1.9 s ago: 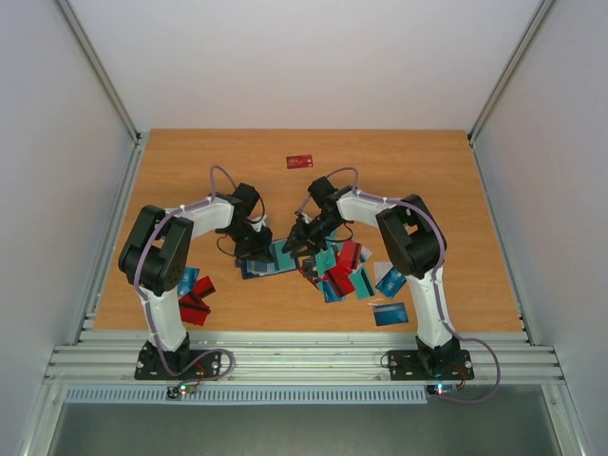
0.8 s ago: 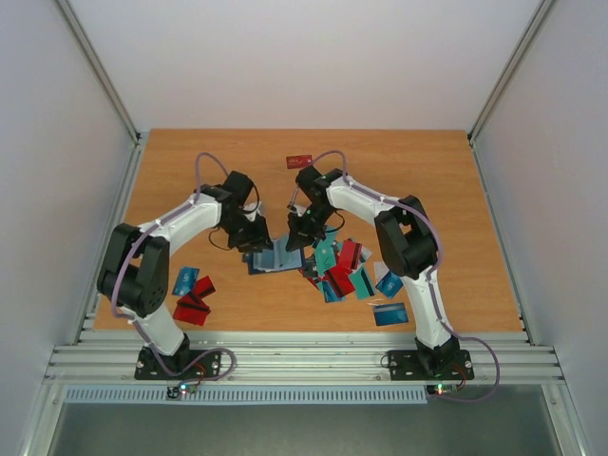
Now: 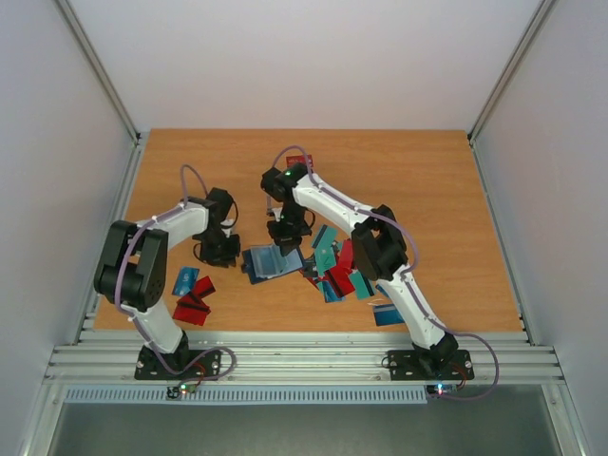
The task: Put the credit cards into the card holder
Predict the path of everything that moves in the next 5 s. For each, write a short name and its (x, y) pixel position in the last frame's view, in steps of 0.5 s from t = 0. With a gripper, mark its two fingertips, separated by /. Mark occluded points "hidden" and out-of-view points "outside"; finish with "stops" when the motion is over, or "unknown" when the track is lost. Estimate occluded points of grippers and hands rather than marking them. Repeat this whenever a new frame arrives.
teal credit card: (276, 259) (272, 263) (267, 265) stops
robot's left gripper: (232, 266)/(238, 265) (240, 263)/(246, 262) (245, 262)/(250, 260) (242, 260)/(248, 259) (239, 254)/(245, 253) (239, 241)/(245, 240) (262, 240)/(269, 240) (300, 264)/(309, 265) (337, 253)/(346, 254) (340, 277)/(349, 279) (324, 281)/(333, 283)
robot's right gripper: (282, 256)/(283, 256) (273, 261)/(277, 259) (254, 262)/(263, 260) (250, 260)/(258, 259) (258, 267)/(265, 266) (252, 258)/(258, 257) (302, 234)/(310, 234) (348, 264)/(358, 266) (375, 267)/(394, 272) (392, 299)/(412, 307) (392, 303)/(406, 309)

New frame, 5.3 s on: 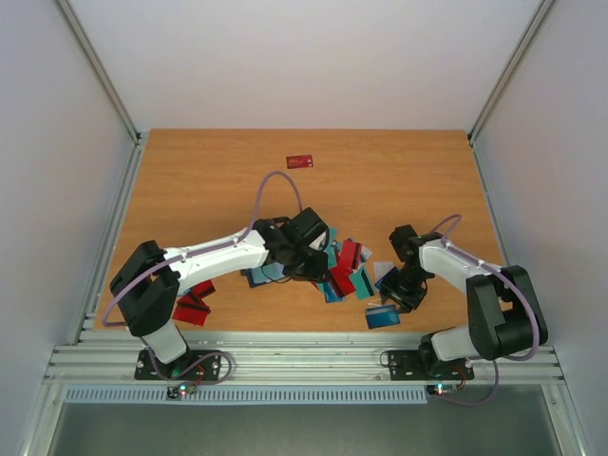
blue credit card: (382, 316) (349, 325) (347, 326) (347, 326) (347, 326) (348, 326) (347, 325) (342, 319) (332, 299) (314, 268) (298, 255)
robot's left gripper: (321, 279)/(331, 281) (312, 282)/(322, 284) (320, 296)/(329, 298) (341, 317)/(346, 320) (337, 322)/(342, 324) (341, 323)/(345, 324) (341, 323)/(346, 325) (341, 322)/(345, 323) (331, 299)/(335, 300) (286, 248)/(295, 250) (282, 236)/(285, 240)
robot's right gripper: (382, 306)/(395, 311) (350, 316)/(364, 320) (349, 307)/(365, 309) (355, 329)/(376, 332) (347, 334)/(364, 339) (348, 333)/(359, 336) (352, 333)/(359, 335) (352, 325)/(352, 325) (343, 306)/(343, 306) (326, 269)/(326, 269) (314, 256)/(314, 256)

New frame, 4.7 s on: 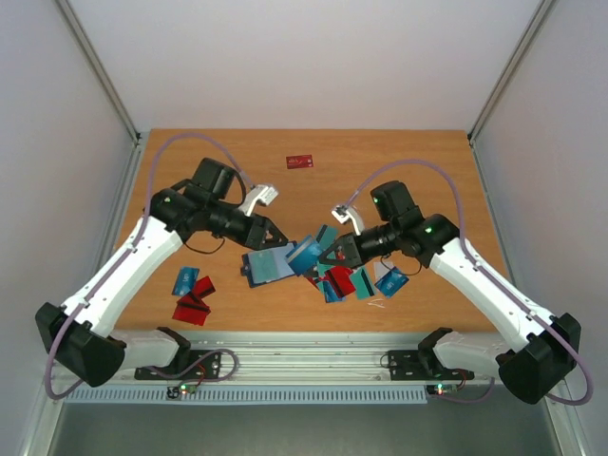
blue credit card: (304, 256) (293, 255) (291, 255) (289, 255) (279, 254) (262, 267) (265, 269) (267, 268) (269, 268) (272, 266) (274, 263)
robot's left gripper: (281, 239)/(287, 242) (283, 243)/(284, 246) (283, 249)/(283, 250) (285, 249)/(285, 249) (274, 250)/(274, 250) (260, 264)/(260, 264) (262, 265)/(262, 265) (263, 267)/(263, 267) (266, 265)/(266, 265) (267, 263)/(267, 263) (269, 259)/(269, 259)
robot's right gripper: (320, 261)/(320, 261) (311, 257)/(311, 257) (311, 260)/(311, 260) (311, 261)/(307, 251) (312, 261)/(319, 251) (302, 254)/(312, 251) (292, 244)/(300, 244) (288, 244)/(295, 244) (289, 249)/(295, 249) (290, 253)/(296, 254) (292, 263)/(298, 264)

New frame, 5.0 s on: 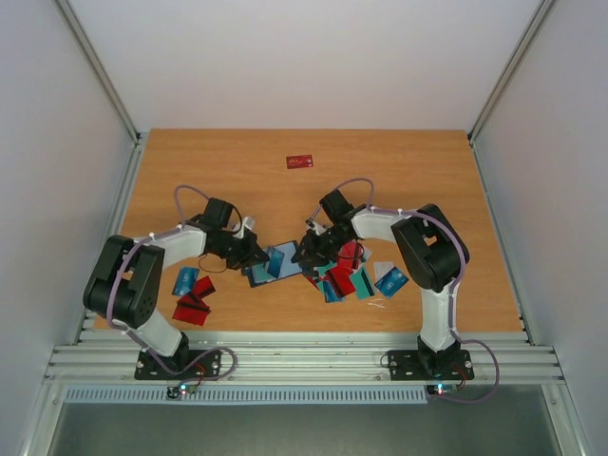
dark blue card holder: (274, 264) (274, 263) (272, 265) (271, 266) (270, 268) (270, 269) (269, 269) (269, 271) (268, 273) stops
teal credit card: (263, 266) (263, 265) (261, 265) (260, 266) (258, 267) (258, 268) (258, 268) (257, 271) (257, 273) (256, 276) (255, 278)
robot's left gripper: (270, 259)/(270, 259) (272, 255)/(272, 255) (275, 258)/(275, 258) (275, 259)/(275, 259) (272, 266)/(272, 266) (272, 266)/(272, 266) (272, 266)/(272, 266) (275, 269)/(275, 269) (274, 273)/(278, 271) (272, 277)/(280, 272) (272, 280)/(282, 274)
robot's right gripper: (292, 264)/(297, 264) (292, 267)/(297, 268) (298, 261)/(302, 261) (303, 268)/(305, 267) (297, 277)/(299, 277) (294, 273)/(296, 272) (293, 274)/(294, 274) stops

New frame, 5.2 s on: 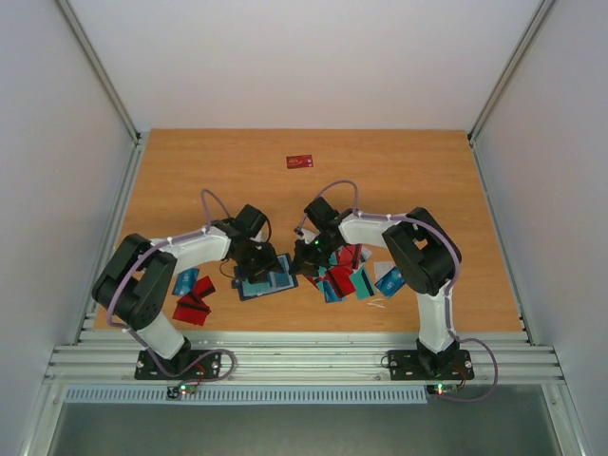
dark blue card holder: (265, 276) (265, 278) (262, 281) (262, 281) (262, 281) (262, 281) (262, 281) (262, 281) (263, 281) (273, 282) (280, 279)
teal credit card: (255, 279) (255, 280) (251, 283) (251, 283) (252, 283) (252, 283) (252, 283) (252, 283) (253, 283) (261, 285) (268, 282)
robot's left gripper: (272, 280)/(286, 273) (274, 281)/(288, 272) (260, 282)/(275, 279) (272, 283)/(272, 283) (273, 282)/(273, 282) (271, 277)/(272, 277) (269, 282)/(269, 282) (269, 285)/(269, 285) (270, 285)/(270, 285) (260, 275)/(266, 275) (240, 293)/(246, 293)

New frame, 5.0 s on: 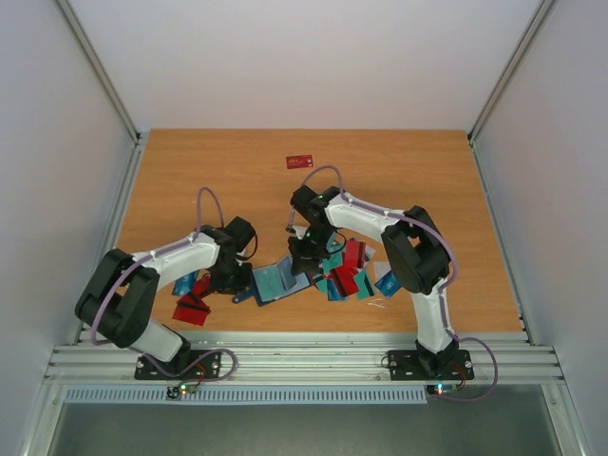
robot's left gripper: (241, 293)/(247, 293) (244, 294)/(250, 293) (248, 293)/(253, 293) (247, 292)/(252, 291) (263, 274)/(269, 274) (323, 268)/(330, 268) (340, 272)/(343, 272) (339, 274)/(341, 274) (341, 275)/(343, 276) (345, 277)/(347, 277) (348, 281)/(349, 281)
robot's right gripper: (292, 275)/(292, 275) (282, 280)/(284, 279) (268, 286)/(274, 284) (268, 286)/(274, 284) (314, 270)/(321, 268) (354, 272)/(367, 276) (351, 278)/(363, 284) (350, 280)/(361, 285) (347, 283)/(357, 290) (344, 288)/(353, 294) (342, 289)/(350, 293)

